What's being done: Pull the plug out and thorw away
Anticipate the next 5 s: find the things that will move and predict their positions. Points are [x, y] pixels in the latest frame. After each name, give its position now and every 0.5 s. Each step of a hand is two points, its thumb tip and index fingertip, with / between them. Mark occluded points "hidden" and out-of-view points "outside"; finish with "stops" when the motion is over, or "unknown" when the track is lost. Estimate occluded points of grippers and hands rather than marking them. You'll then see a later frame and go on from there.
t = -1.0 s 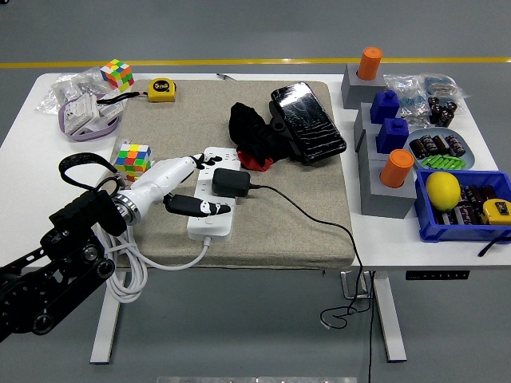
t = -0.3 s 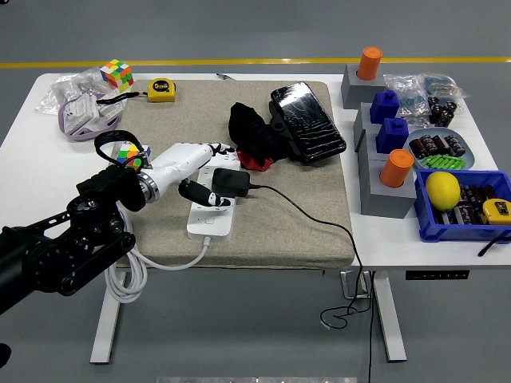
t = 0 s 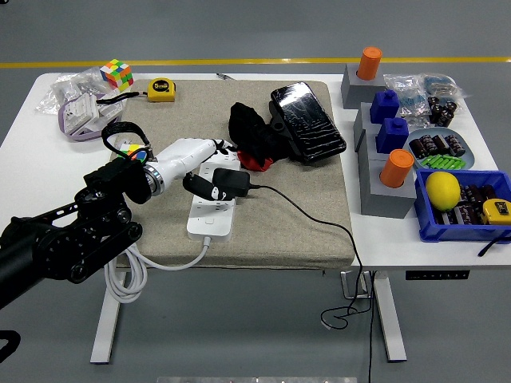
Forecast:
black power adapter plug: [232, 183] [232, 183] [232, 183] [234, 179] [255, 178] [278, 195] [277, 207] stops
left robot hand: [233, 197]/[236, 150] [230, 193]/[235, 161] [226, 194]/[232, 168] [229, 191]/[234, 165] [249, 191]/[255, 161] [272, 207]/[278, 179] [268, 218]/[279, 187] [289, 186]/[276, 123] [246, 202]/[239, 144] [209, 226]/[221, 194] [201, 233]/[214, 209]

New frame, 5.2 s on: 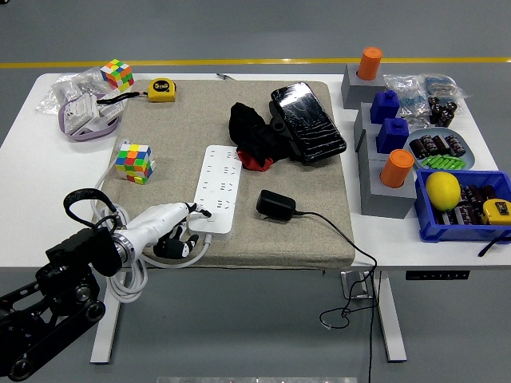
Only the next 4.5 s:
left robot hand: [197, 236]/[211, 215] [201, 219]/[214, 197] [200, 189]/[207, 158] [195, 160]/[183, 116] [194, 156]/[169, 106] [189, 151]/[164, 102] [191, 148]/[165, 100] [190, 148]/[164, 100] [187, 150]/[161, 101] [187, 152]/[161, 103]

